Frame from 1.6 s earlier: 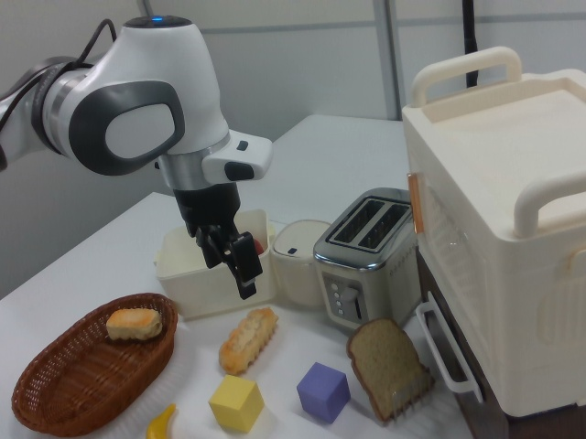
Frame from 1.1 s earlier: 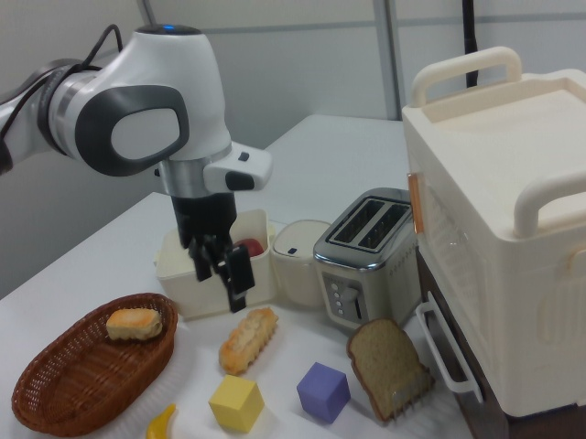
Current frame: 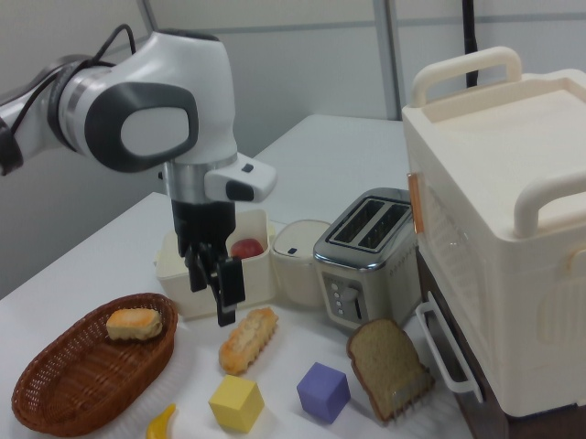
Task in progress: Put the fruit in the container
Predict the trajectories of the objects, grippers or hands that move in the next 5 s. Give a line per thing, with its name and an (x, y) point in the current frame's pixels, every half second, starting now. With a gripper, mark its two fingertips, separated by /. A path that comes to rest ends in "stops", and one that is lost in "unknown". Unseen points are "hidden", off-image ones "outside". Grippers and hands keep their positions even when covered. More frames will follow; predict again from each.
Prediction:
yellow banana: (165, 437) (165, 437) (165, 437) (165, 437) (165, 437) (165, 437) hidden hidden hidden (190, 393) (194, 353)
gripper: (227, 323)/(201, 292) (201, 372)/(183, 336) (191, 412)/(179, 372) outside/(180, 395) outside/(184, 415) outside/(180, 418) outside/(185, 431) outside outside (199, 425)/(201, 408) (212, 361)/(213, 345)

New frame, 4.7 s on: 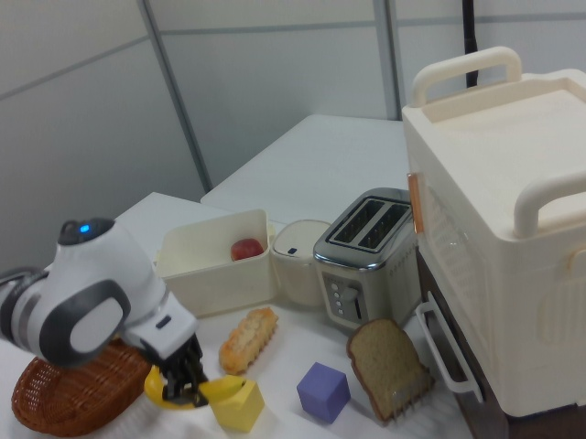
yellow banana: (190, 393) (196, 333) (203, 278) (209, 257) (214, 235) hidden hidden hidden hidden hidden hidden
gripper: (203, 405)/(205, 389) (218, 335)/(219, 320) (219, 280)/(218, 268) (229, 249)/(228, 238) (232, 229)/(229, 218) (238, 234)/(234, 224) (240, 243)/(228, 217) (250, 243)/(237, 219) (200, 283)/(173, 274) (215, 296)/(180, 272) (206, 303)/(173, 278)

